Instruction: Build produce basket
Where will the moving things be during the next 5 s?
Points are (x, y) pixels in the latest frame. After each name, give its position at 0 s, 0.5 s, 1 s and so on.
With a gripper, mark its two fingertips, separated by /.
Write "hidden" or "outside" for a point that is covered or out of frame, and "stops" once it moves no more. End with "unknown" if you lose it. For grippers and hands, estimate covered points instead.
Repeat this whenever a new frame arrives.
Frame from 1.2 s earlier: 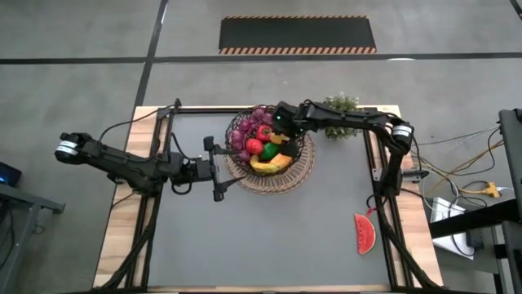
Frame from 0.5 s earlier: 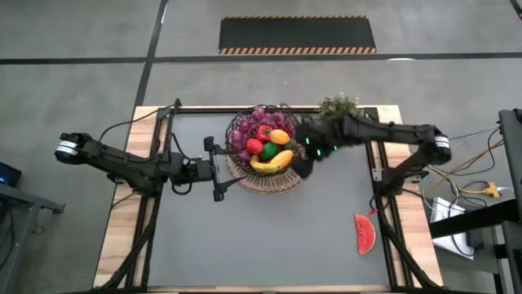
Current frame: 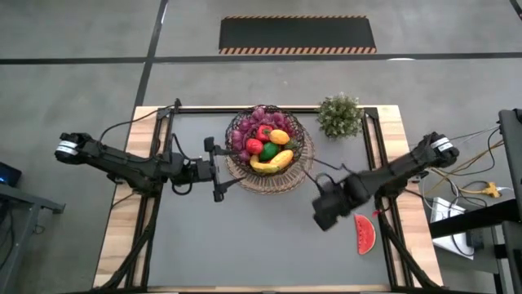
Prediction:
watermelon slice: (365, 234) (364, 235) (363, 237) (352, 235) (331, 222) (304, 191) (282, 162) (268, 146) (273, 151) stops
robot's left gripper: (242, 154)/(246, 176) (242, 154)/(245, 176) (242, 154)/(245, 176) (242, 154)/(245, 176) (242, 154)/(245, 176) (241, 153)/(245, 175) (241, 152)/(245, 175) (241, 152)/(245, 174) (237, 154)/(241, 176) (209, 165)/(210, 184) (198, 155)/(202, 169)
robot's right gripper: (329, 220)/(340, 212) (366, 234)/(379, 228) (363, 237)/(373, 231) (359, 233)/(363, 231) (336, 220)/(338, 219) (313, 171)/(315, 169) (286, 140)/(288, 137) (271, 143)/(275, 139) (283, 145)/(291, 136) (299, 174)/(301, 162) (315, 153)/(317, 146)

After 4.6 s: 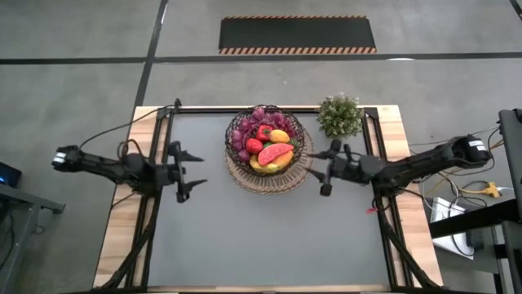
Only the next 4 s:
robot's left gripper: (207, 164)/(209, 182) (197, 156)/(201, 169) (202, 159)/(204, 171) (204, 161)/(206, 173) (207, 163)/(208, 174) (209, 164)/(210, 176) stops
robot's right gripper: (303, 168)/(305, 157) (319, 153)/(320, 147) (335, 163)/(335, 160) (330, 170)/(330, 168) (326, 174)/(326, 173) stops

